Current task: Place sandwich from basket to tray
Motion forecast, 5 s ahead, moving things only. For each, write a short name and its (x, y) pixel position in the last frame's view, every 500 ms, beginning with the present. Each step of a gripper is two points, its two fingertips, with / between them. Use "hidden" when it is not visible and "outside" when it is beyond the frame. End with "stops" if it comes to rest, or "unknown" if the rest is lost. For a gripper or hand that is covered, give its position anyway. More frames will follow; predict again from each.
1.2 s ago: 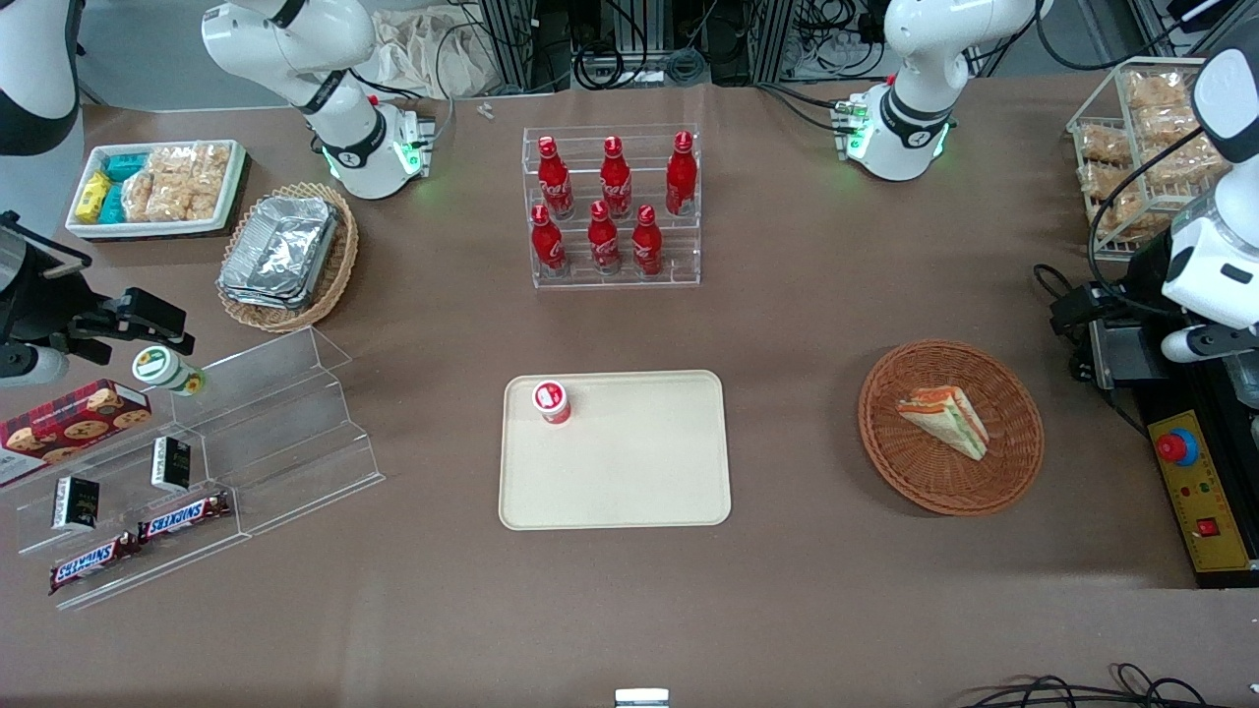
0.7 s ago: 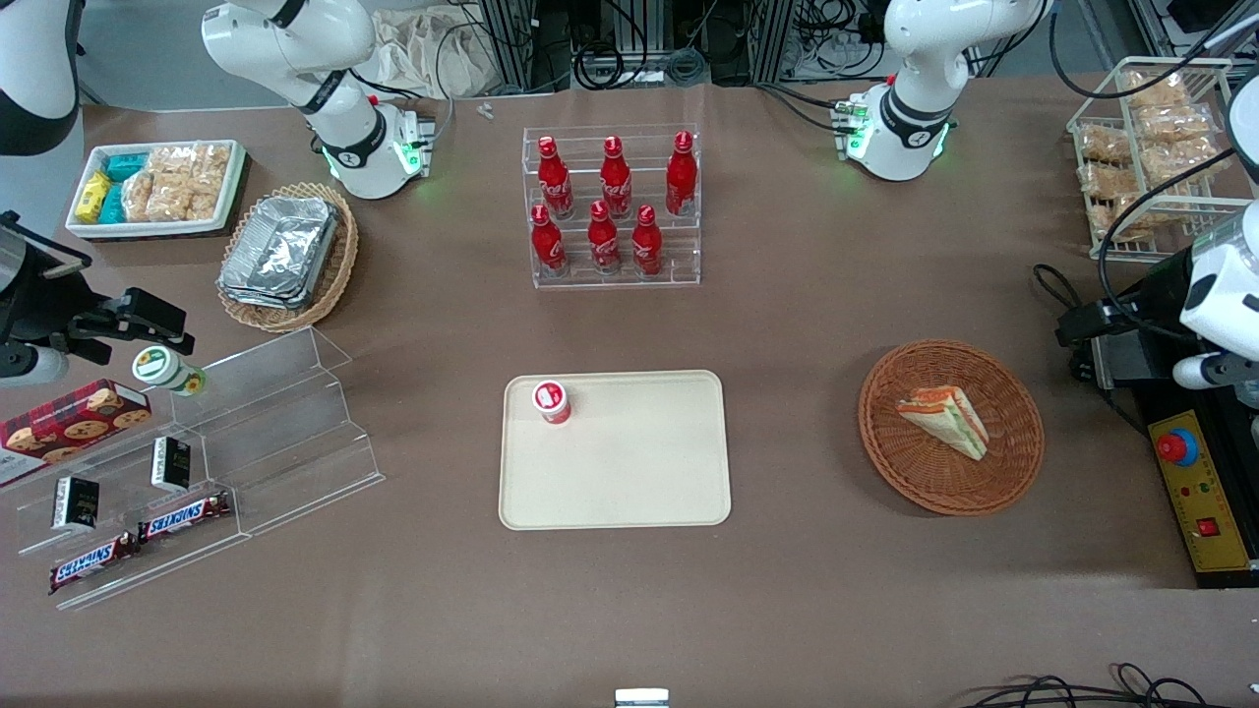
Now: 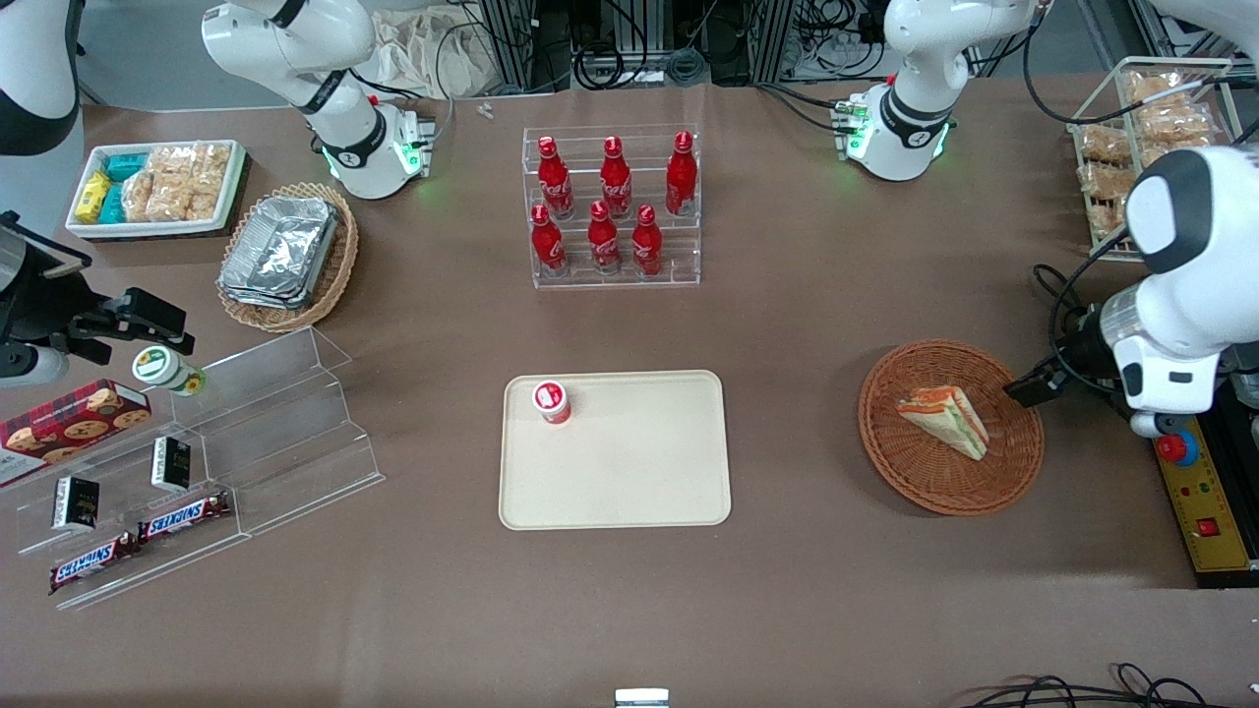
wrapped triangular sandwich: (946, 419) (946, 419) (946, 419) (946, 419) (946, 419) (950, 418) (962, 415) (958, 406) (899, 393) (765, 410) (697, 423)
gripper: (1013, 396)/(1053, 355) (965, 431)/(986, 381) (944, 438)/(963, 389) (944, 437)/(963, 389) (938, 438)/(958, 390) (938, 435)/(947, 408) (949, 437)/(953, 423) (970, 399)/(977, 391) (893, 364)/(904, 360) (754, 391)/(764, 391) (691, 399)/(701, 399)

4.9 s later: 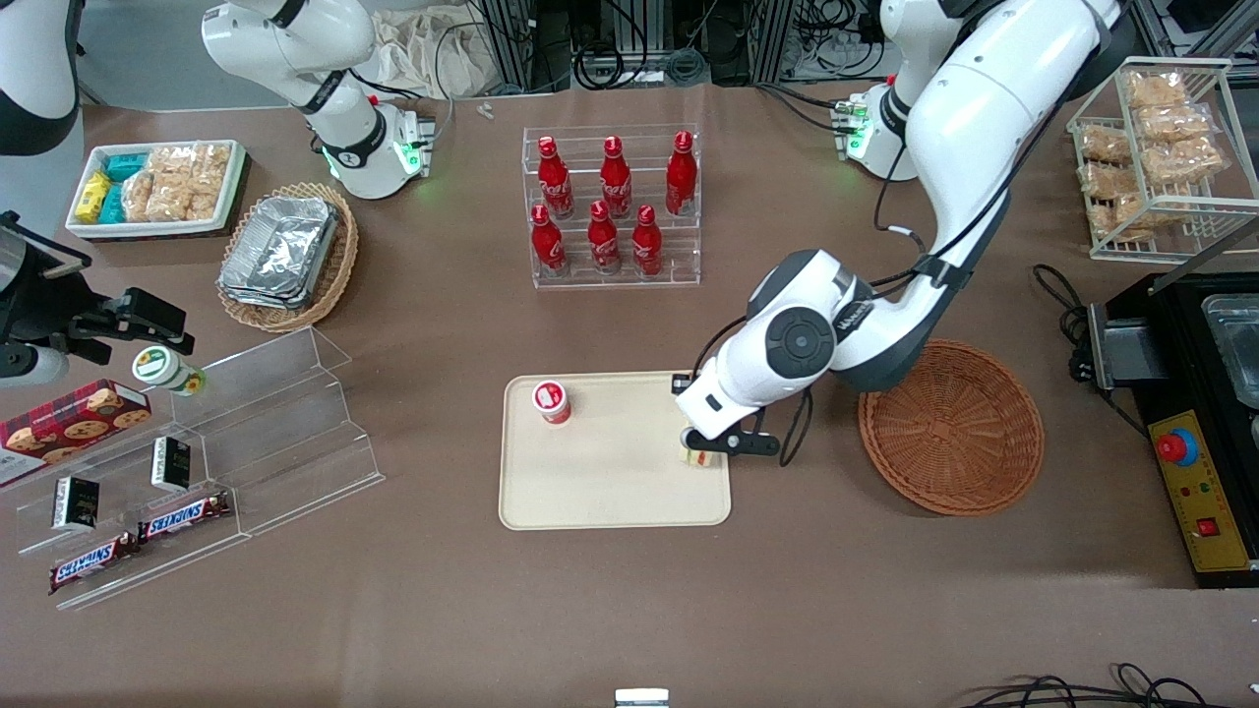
gripper: (695, 399)/(704, 400) (695, 404)/(704, 405) (684, 407)/(710, 410) (680, 429)/(734, 431) (771, 443)/(834, 434) (892, 389)/(962, 376) (983, 346)/(1057, 344) (993, 347)/(1067, 343) (1007, 349)/(1079, 344) stops

